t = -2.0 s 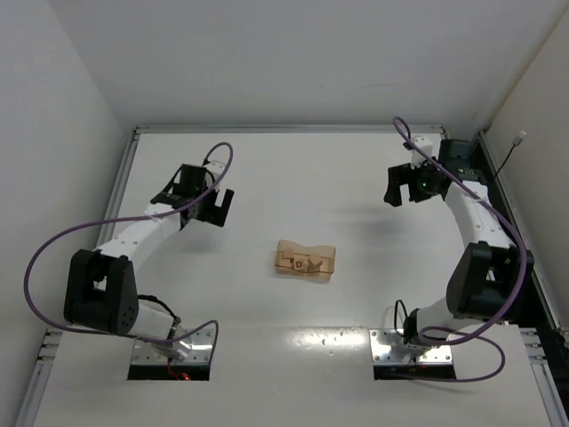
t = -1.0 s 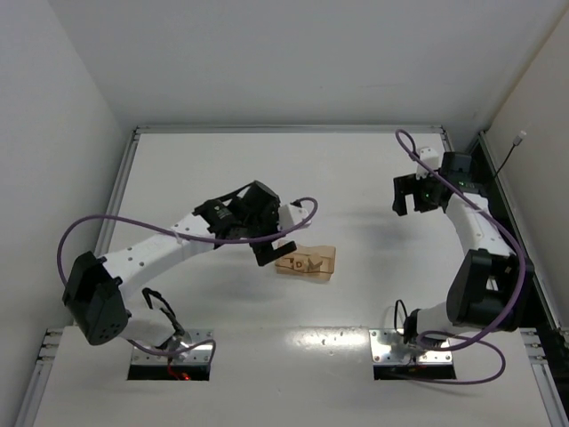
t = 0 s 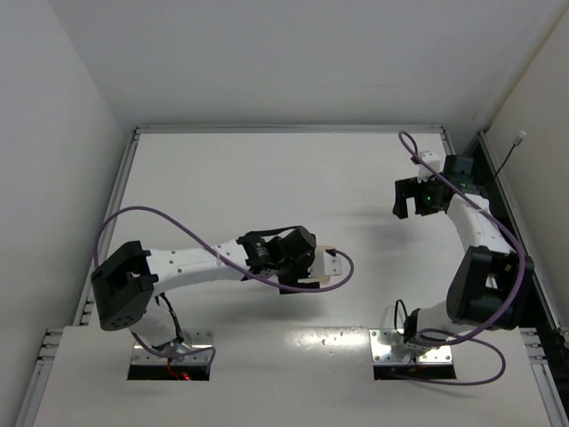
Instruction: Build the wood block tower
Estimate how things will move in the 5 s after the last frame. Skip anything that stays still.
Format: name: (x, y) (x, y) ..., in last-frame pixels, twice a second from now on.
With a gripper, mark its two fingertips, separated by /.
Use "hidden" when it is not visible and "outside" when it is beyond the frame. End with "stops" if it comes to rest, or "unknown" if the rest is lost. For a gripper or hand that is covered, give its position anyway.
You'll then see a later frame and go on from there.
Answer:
translucent amber plastic bin: (305, 261) (305, 261) (305, 261) (305, 260) (301, 250) (288, 228) (287, 229) (297, 230) (285, 232) (287, 243) (294, 230)
wooden cube with letter H: hidden hidden hidden hidden hidden hidden (284, 235) (295, 237) (281, 239) (284, 249) (290, 239)
small wooden cube: hidden hidden hidden hidden hidden (299, 227) (296, 227) (306, 230) (298, 230) (299, 240) (305, 231)
small wooden cube: hidden hidden hidden hidden hidden hidden (289, 231) (299, 232) (279, 235) (281, 250) (288, 237)
small wooden cube: hidden hidden hidden hidden hidden (271, 234) (272, 238) (282, 238) (269, 240) (271, 252) (278, 241)
small wooden cube: hidden hidden hidden hidden hidden (276, 241) (275, 244) (283, 246) (271, 247) (273, 257) (280, 246)
robot's left gripper: (297, 256)/(298, 284) (300, 267)/(300, 285) (302, 272)/(302, 287) (303, 275)/(303, 277) (306, 268)/(306, 268) (294, 231)/(294, 231) (294, 231)/(294, 231) (296, 230)/(296, 230) (287, 228)/(287, 228) (289, 239)/(289, 239) (295, 231)/(295, 231)
robot's right gripper: (394, 211)/(420, 205) (393, 212)/(419, 206) (395, 211)/(421, 205) (395, 211)/(421, 206) (395, 212)/(421, 207) (393, 212)/(419, 207) (391, 213)/(416, 208) (389, 215)/(413, 211) stops

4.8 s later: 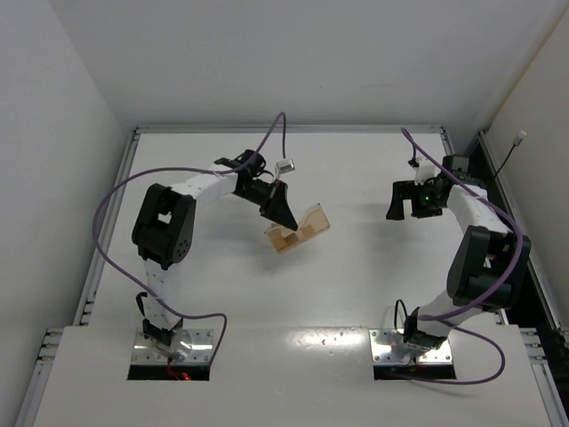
translucent amber plastic bin: (297, 228) (290, 235) (291, 229) (295, 226) (300, 228) (308, 221) (290, 166) (221, 176) (234, 195) (265, 197) (284, 219)
wooden cube with letter H: (293, 237) (286, 243) (288, 237) (292, 230) hidden (267, 214) (267, 214) (267, 214) (267, 214) (268, 215) (285, 234)
small wooden cube: (308, 230) (300, 233) (299, 226) (302, 219) (301, 223) (302, 222) (302, 222) (302, 222) (302, 222) (302, 222) (304, 226)
robot's left gripper: (297, 228)/(297, 228) (291, 238)/(291, 238) (288, 230)/(288, 230) (298, 214)/(298, 214) (304, 221)/(304, 221) (313, 217)/(313, 217) (296, 165)/(296, 165) (235, 175)/(235, 175) (246, 200)/(246, 200) (272, 205)/(272, 205) (292, 227)/(292, 227)
robot's right gripper: (387, 217)/(411, 214) (388, 216)/(411, 214) (388, 215)/(413, 214) (388, 216)/(413, 215) (389, 217)/(414, 216) (390, 217)/(415, 217) (389, 214)/(415, 212) (391, 207)/(418, 202) stops

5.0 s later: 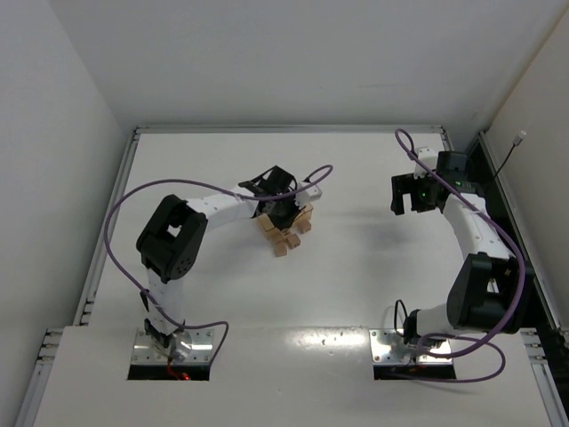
translucent amber plastic bin: (284, 220) (291, 243) (236, 202) (195, 181) (170, 174) (163, 172) stops
wooden cube with letter H: (285, 234) (291, 261) stops
small wooden cube: (304, 226) (316, 253) (317, 254) (317, 254) (317, 254) (317, 254) (317, 254) (317, 254) (317, 254) (317, 254) hidden
small wooden cube: (293, 240) (301, 258) stops
small wooden cube: (276, 238) (280, 265) stops
small wooden cube: (280, 249) (284, 275) stops
robot's left gripper: (292, 227)/(292, 227) (297, 255)/(297, 255) (254, 191)/(254, 191) (204, 183)/(204, 183) (179, 171)/(179, 171) (160, 176)/(183, 178) (156, 131)/(183, 134) (229, 200)/(250, 211) (214, 198)/(238, 202) (209, 195)/(233, 198) (205, 196)/(229, 198)
robot's right gripper: (392, 207)/(419, 202) (391, 207)/(418, 202) (391, 207)/(418, 202) (390, 208)/(417, 203) (389, 208)/(416, 203) (389, 208)/(415, 204) (386, 208)/(412, 204) (367, 226)/(380, 204) (330, 258)/(325, 235) (319, 258)/(313, 238) (317, 258)/(311, 242)

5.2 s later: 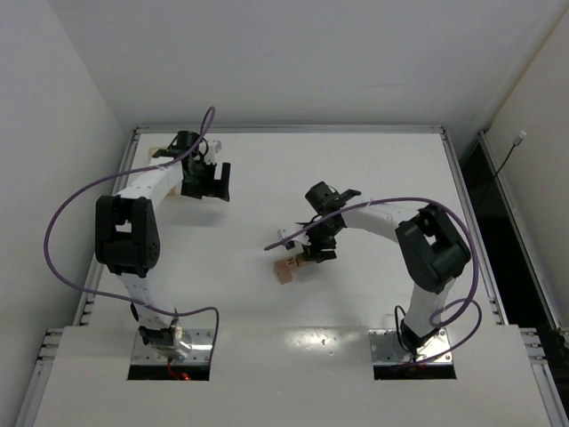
robot's left gripper: (205, 197)/(229, 199) (205, 197)/(228, 199) (202, 201)/(225, 200) (199, 202)/(223, 199) (199, 202)/(223, 200) (197, 202)/(221, 199) (197, 204)/(221, 201) (198, 204)/(221, 201) (198, 204)/(222, 201) (218, 202)/(242, 210) (281, 252)/(292, 276)
robot's right gripper: (315, 262)/(310, 247) (316, 257)/(314, 251) (293, 213)/(298, 209) (295, 228)/(302, 227) (296, 226)/(302, 226) (293, 224)/(300, 224) (293, 223)/(300, 223) (288, 225)/(306, 224) (281, 216)/(303, 212) (326, 182)/(357, 171) (405, 213)/(438, 203)

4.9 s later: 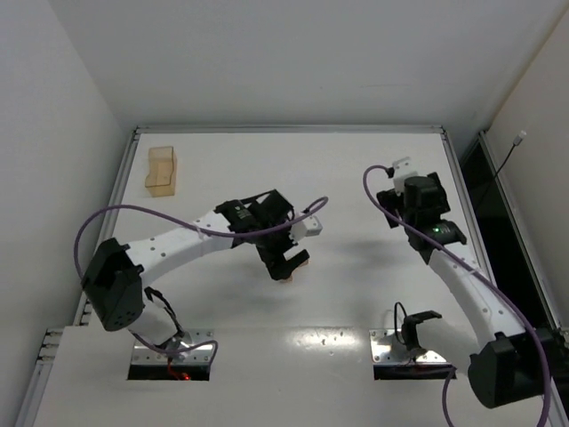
small wooden cube: (301, 259) hidden hidden (301, 259) (310, 241) (309, 220) (301, 216) (298, 212) (298, 214) stops
robot's left gripper: (276, 251)/(288, 277) (294, 245)/(306, 264) (298, 253)/(308, 269) (306, 259)/(309, 264) (311, 239)/(316, 243) (311, 215)/(318, 216) (301, 215)/(307, 216) (296, 209)/(302, 209) (298, 215)/(304, 215) stops
robot's right gripper: (397, 209)/(429, 198) (413, 227)/(446, 224) (415, 226)/(448, 224) (414, 224)/(446, 223) (412, 225)/(444, 224) (408, 222)/(439, 223) (404, 221)/(434, 223) stops

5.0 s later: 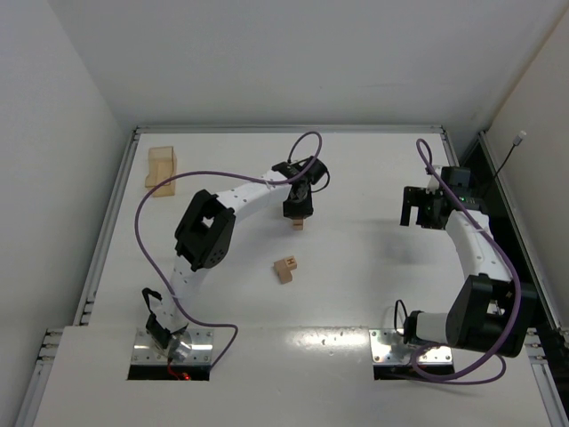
robot's left gripper: (297, 218)/(303, 218) (288, 223)/(309, 223) (288, 222)/(314, 222) (287, 162)/(319, 164) (184, 151)/(214, 144) (181, 167)/(207, 158) (180, 174)/(205, 163) (183, 176)/(207, 165) stops
robot's right gripper: (402, 221)/(431, 224) (402, 221)/(431, 224) (402, 222)/(432, 225) (381, 226)/(406, 219) (323, 257)/(320, 234) (300, 254)/(294, 242) (292, 262)/(284, 250) (293, 265)/(285, 253) (293, 268)/(285, 257) (292, 271)/(285, 260) (290, 266)/(287, 261)

